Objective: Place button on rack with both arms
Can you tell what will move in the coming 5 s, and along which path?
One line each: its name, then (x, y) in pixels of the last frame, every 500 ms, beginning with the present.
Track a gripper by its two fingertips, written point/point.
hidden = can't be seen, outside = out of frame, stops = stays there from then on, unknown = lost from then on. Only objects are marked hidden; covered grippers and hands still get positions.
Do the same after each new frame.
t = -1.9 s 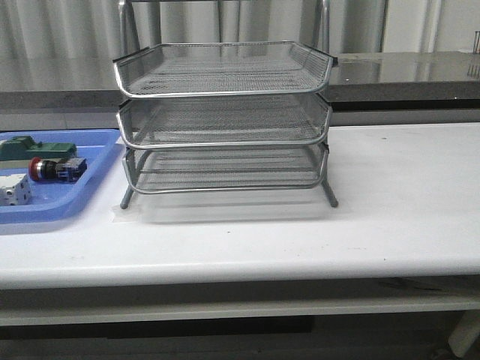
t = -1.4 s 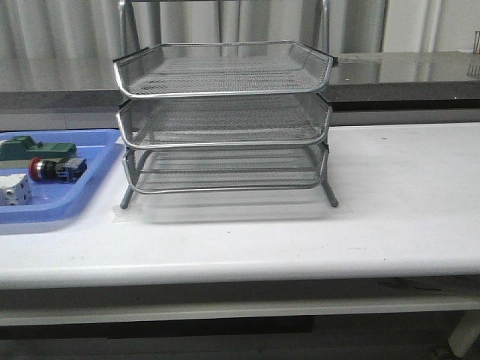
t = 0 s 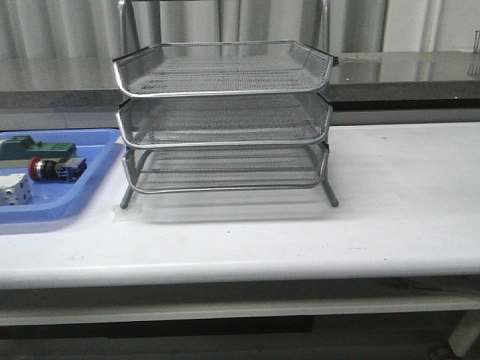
silver wire mesh tray: (223, 121) (223, 121) (223, 121) (223, 121) (223, 121) (223, 121) (223, 121) (223, 121) (222, 123) (222, 131) (222, 142)
robot's right gripper: outside outside outside (381, 138)/(418, 169) (331, 143)/(361, 169) (311, 142)/(337, 167) (289, 147)/(311, 172) (291, 149)/(305, 166) (290, 158)/(305, 175) (301, 175)/(317, 193) (314, 198)/(334, 219)

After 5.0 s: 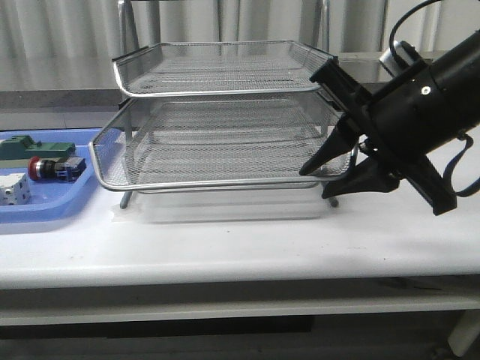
robot's right gripper: (314, 198)/(334, 219) (309, 201)/(341, 228) (315, 172)/(358, 200) (380, 210)/(433, 228) outside outside stops

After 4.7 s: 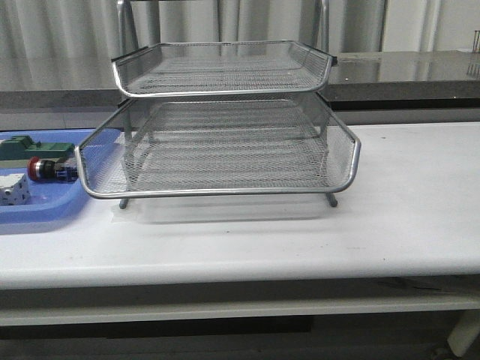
robot's left gripper: outside outside outside outside outside outside/(19, 75) (34, 114)/(49, 127) (43, 142)/(56, 156) (49, 150)/(61, 166) (54, 163)/(66, 180) (56, 163)/(68, 180)

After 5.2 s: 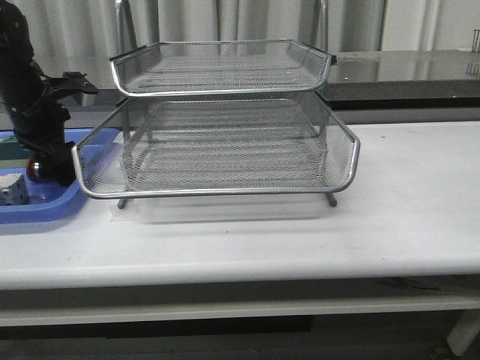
red-capped push button: (58, 169) (56, 169) (53, 135) hidden hidden hidden hidden (142, 48) (188, 128) (194, 144) (197, 150)
robot's left gripper: (57, 169)/(68, 185) (59, 172)/(66, 183) (54, 143)/(62, 151) (47, 91)/(58, 98) (30, 32)/(43, 38) outside outside/(74, 2) (155, 78)/(165, 87) (189, 126)/(199, 137) (187, 122)/(203, 138) (182, 102)/(199, 115)

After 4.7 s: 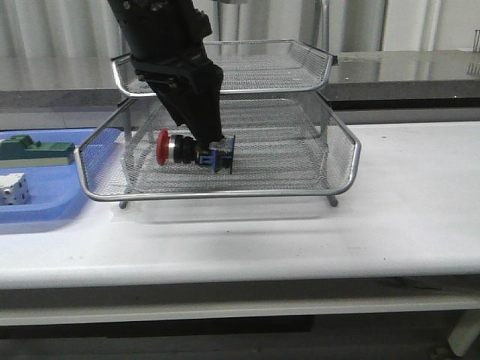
robot's left gripper: (187, 122)/(204, 138) (170, 77)/(187, 87) (103, 17)/(122, 22) outside outside stops
robot's right gripper: outside outside outside outside outside outside outside outside outside outside (475, 110)/(475, 110)

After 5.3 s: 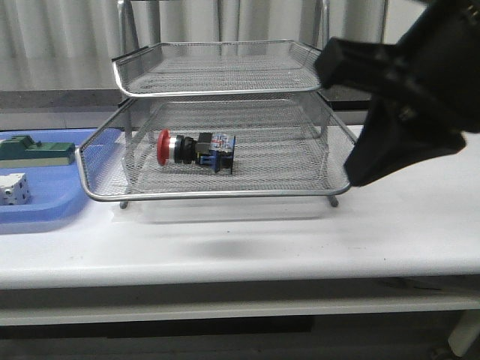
red-capped push button: (197, 150) (199, 144) (202, 138) (204, 132) (207, 122) stops
silver wire mesh tray: (220, 148) (221, 143) (222, 138) (223, 132) (223, 123) stops
robot's right gripper: (360, 187)/(360, 187) (264, 259)/(264, 259) (221, 243)/(221, 243) (228, 202)/(228, 202) (263, 176)/(263, 176) (275, 165)/(275, 165) (325, 112)/(325, 112) (467, 54)/(467, 54) outside outside outside

